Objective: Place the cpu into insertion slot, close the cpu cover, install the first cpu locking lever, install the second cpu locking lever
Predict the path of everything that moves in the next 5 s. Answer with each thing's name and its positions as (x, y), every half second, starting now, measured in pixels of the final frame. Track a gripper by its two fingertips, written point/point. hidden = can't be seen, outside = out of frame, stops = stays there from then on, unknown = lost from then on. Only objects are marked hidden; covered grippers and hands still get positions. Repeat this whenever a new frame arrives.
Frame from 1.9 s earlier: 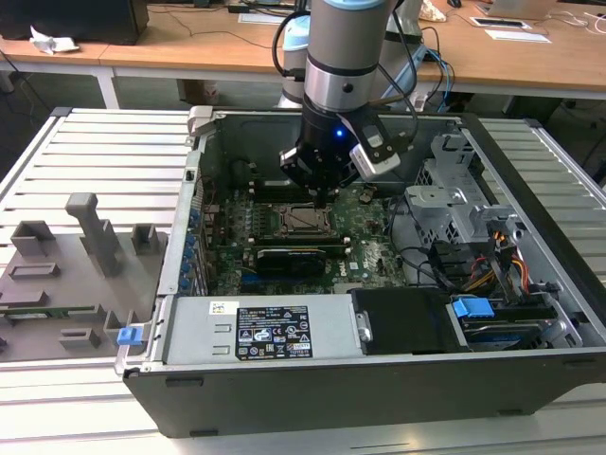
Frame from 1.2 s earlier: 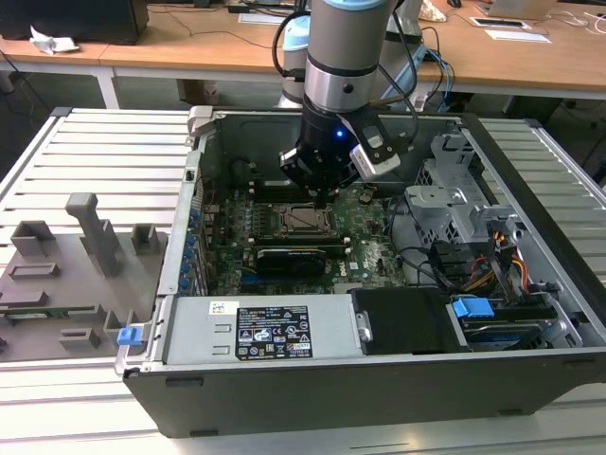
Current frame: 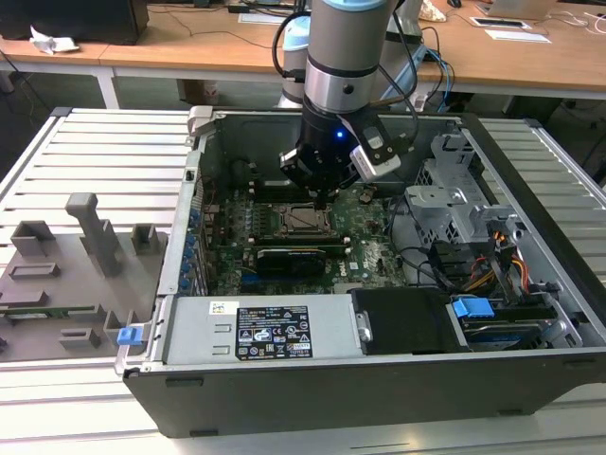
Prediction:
metal CPU locking lever: (317, 218) (317, 218) (316, 218) (315, 219) (311, 220) (308, 222) (305, 224) (302, 227) (301, 230) stops
gripper: (320, 208)/(320, 208) (321, 209)/(320, 209) (321, 212)/(320, 212) (318, 217)/(318, 217) (310, 220)/(310, 220) (305, 222)/(305, 222) (295, 221)/(295, 221) (290, 226)/(289, 226) (287, 229)/(287, 229) stops

